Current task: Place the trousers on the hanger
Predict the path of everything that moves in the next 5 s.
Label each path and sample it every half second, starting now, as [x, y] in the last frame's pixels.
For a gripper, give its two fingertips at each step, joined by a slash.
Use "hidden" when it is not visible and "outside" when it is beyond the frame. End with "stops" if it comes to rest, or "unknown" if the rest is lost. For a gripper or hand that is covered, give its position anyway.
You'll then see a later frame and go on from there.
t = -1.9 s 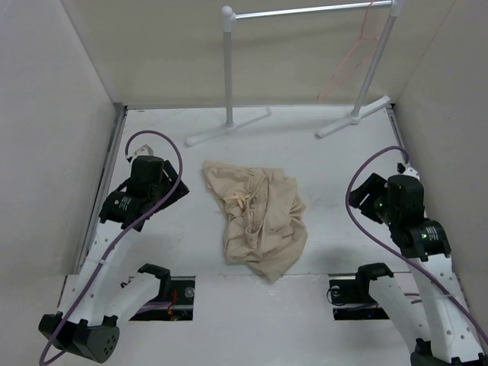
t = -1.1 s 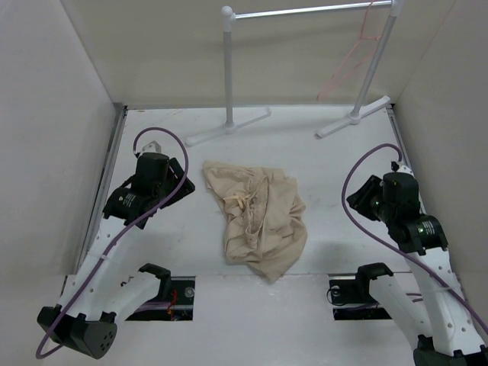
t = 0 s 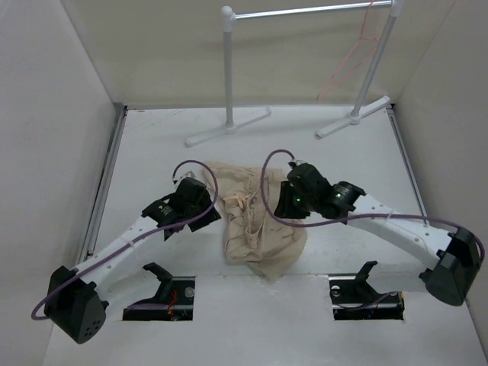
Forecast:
beige trousers: [261, 213] [261, 213] [261, 213] [261, 213] [261, 213] [261, 213] [265, 206] [279, 204] [271, 183] [268, 184] [272, 197]
robot's left gripper: [208, 221]/[219, 216] [197, 236]/[207, 228] [197, 241]/[208, 233] [197, 244]/[208, 236] [199, 245]/[210, 236] [201, 247]/[213, 237] [204, 247]/[218, 237] [237, 251]/[250, 248] [177, 172]/[178, 170] [105, 133]/[106, 130] [134, 212]/[142, 199]
robot's right gripper: [275, 214]/[281, 214] [249, 225]/[264, 222] [243, 234]/[259, 229] [245, 235]/[260, 231] [247, 232]/[255, 231] [252, 234]/[259, 233] [287, 172]/[287, 172] [336, 168]/[336, 168] [351, 150]/[351, 150] [382, 153]/[382, 153] [357, 213]/[357, 213]

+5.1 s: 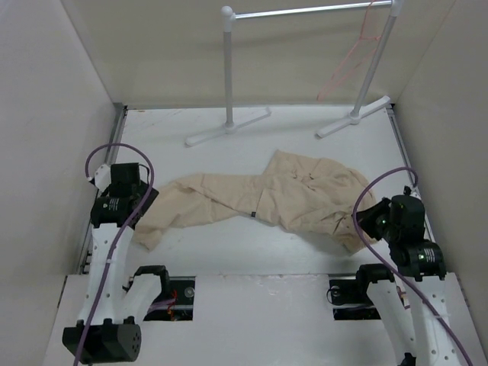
beige trousers: [273, 199] [270, 199] [269, 199] [250, 157] [250, 176] [257, 206] [257, 207] [256, 208] [255, 208] [249, 209] [247, 209]
robot's left gripper: [141, 209]/[151, 196] [152, 202]/[160, 187] [159, 197]/[160, 194] [136, 103]/[137, 101] [125, 206]/[127, 192] [133, 220]/[137, 206] [129, 217]/[129, 216] [115, 220]/[119, 206] [137, 171]/[147, 163] [124, 178]/[125, 177] [139, 154]/[150, 147]
robot's right gripper: [354, 214]/[354, 214] [332, 222]/[332, 222] [328, 221]/[328, 221] [342, 146]/[342, 146] [352, 209]/[352, 209] [349, 226]/[349, 226] [345, 228]/[345, 228] [342, 233]/[342, 233] [336, 229]/[336, 229] [338, 228]/[338, 228] [351, 218]/[365, 226]

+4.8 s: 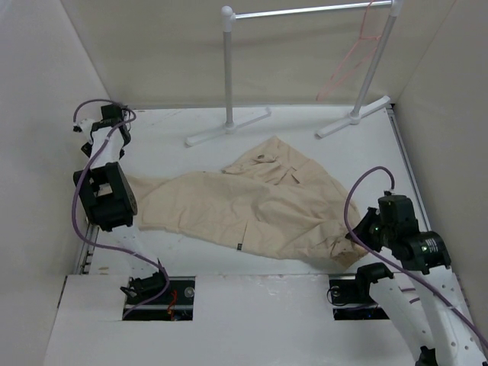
beige trousers: [247, 209] [247, 209] [247, 209] [247, 209] [243, 201] [236, 194] [233, 185] [231, 174] [231, 175] [232, 178] [235, 182]
robot's left gripper: [103, 172]/[109, 166] [231, 147]/[246, 144] [256, 147]/[271, 147] [269, 164]/[272, 164] [224, 118]/[226, 117] [189, 116]/[190, 115] [157, 113]/[158, 111] [144, 111]/[145, 108] [127, 144]/[134, 132] [141, 160]/[145, 154] [124, 171]/[125, 169]
robot's right gripper: [348, 235]/[348, 235] [355, 209]/[356, 209] [341, 202]/[352, 210] [339, 203]/[352, 214] [352, 202]/[364, 215] [347, 204]/[354, 211] [355, 141]/[356, 142] [357, 160]/[365, 169] [342, 189]/[348, 195] [348, 201]/[357, 211] [361, 208]/[361, 208]

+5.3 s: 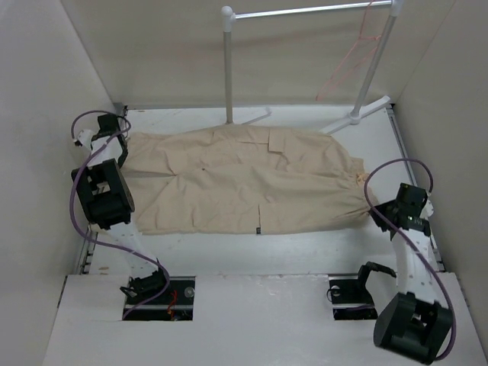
robot's left gripper: [114, 170]/[118, 164] [159, 154]/[168, 145] [260, 192]/[271, 189] [318, 216]/[329, 218] [319, 224]/[328, 224] [328, 237]/[339, 238] [257, 191]/[268, 187] [169, 218]/[177, 207] [146, 236]/[152, 223] [123, 251]/[125, 237] [124, 240]/[124, 237]
robot's right gripper: [372, 212]/[372, 212] [378, 187]/[384, 198] [365, 162]/[371, 171] [364, 166]/[364, 167] [372, 139]/[372, 139] [374, 146]/[380, 157] [373, 206]/[378, 215] [367, 214]/[372, 224] [366, 216]/[366, 217] [360, 210]/[360, 210] [360, 209]/[360, 210]

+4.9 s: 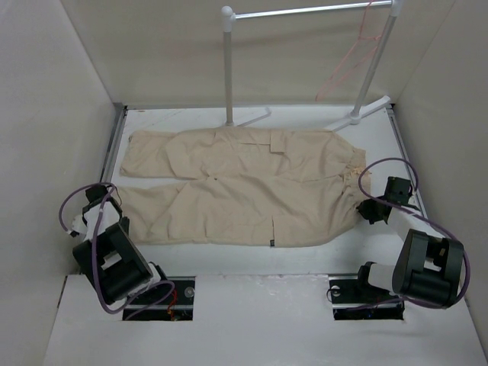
beige trousers: [239, 188] [241, 175] [243, 161] [252, 152] [255, 149] [255, 149] [254, 154] [253, 167] [252, 181] [250, 190] [249, 195]
robot's left gripper: [124, 244]/[125, 236] [109, 210]/[109, 208] [111, 154]/[112, 152] [125, 124]/[126, 121] [124, 145]/[130, 132] [137, 186]/[140, 171] [136, 173]/[137, 167] [125, 186]/[125, 184] [115, 203]/[116, 201] [116, 196]/[120, 184] [190, 192]/[199, 183]
robot's right gripper: [360, 209]/[360, 209] [364, 210]/[364, 210] [381, 165]/[381, 166] [375, 126]/[375, 126] [370, 134]/[372, 137] [369, 159]/[375, 172] [369, 160]/[369, 160] [378, 174]/[378, 174] [387, 198]/[387, 198] [387, 189]/[392, 207] [388, 204]/[393, 225]

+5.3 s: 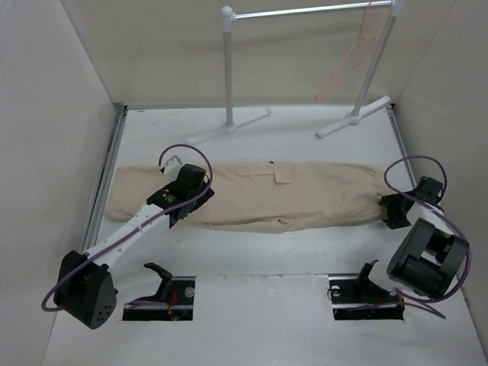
beige trousers: [249, 195] [284, 195] [299, 194] [266, 196] [246, 197] [245, 196] [239, 200] stops
robot's left gripper: [199, 198]/[209, 190] [196, 199]/[205, 191] [198, 192]/[209, 184] [149, 195]/[157, 183] [133, 189]/[141, 176] [194, 184]/[205, 176] [172, 202]/[181, 192] [198, 177]/[202, 174] [225, 186]/[229, 184] [224, 192]/[229, 190] [225, 193]/[229, 190]
robot's right gripper: [382, 204]/[385, 219] [409, 185]/[409, 186] [405, 133]/[405, 134] [271, 126]/[272, 126] [197, 188]/[213, 188] [296, 204]/[297, 205] [305, 227]/[306, 228] [301, 176]/[301, 176] [346, 68]/[353, 75] [332, 70]/[337, 76] [330, 72]/[330, 72]

